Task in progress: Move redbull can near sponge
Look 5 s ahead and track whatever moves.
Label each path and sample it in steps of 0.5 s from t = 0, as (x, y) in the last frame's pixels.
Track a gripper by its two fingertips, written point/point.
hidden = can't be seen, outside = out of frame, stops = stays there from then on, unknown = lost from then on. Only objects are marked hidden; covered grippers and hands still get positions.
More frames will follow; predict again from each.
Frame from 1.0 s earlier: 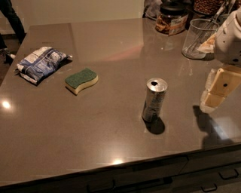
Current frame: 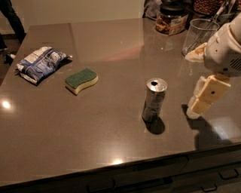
silver Red Bull can: (154, 100) (154, 100) (154, 100) (153, 99) (147, 96) (142, 94) (141, 94) (130, 83) (119, 71) (107, 68) (98, 69)
robot gripper: (191, 115)/(186, 57) (175, 121)/(170, 65) (158, 123)/(154, 69) (147, 114)/(144, 77) (138, 104)/(137, 78) (133, 99)/(131, 77) (132, 98)/(130, 77) (122, 87)/(120, 66) (110, 75)/(110, 54) (98, 72)/(97, 52) (90, 73)/(88, 53)

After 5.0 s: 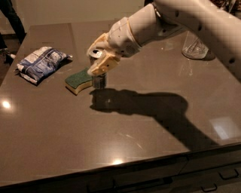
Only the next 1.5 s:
silver Red Bull can: (98, 69) (94, 72) stops
robot gripper: (90, 73)/(88, 53) (86, 75)/(84, 57) stops

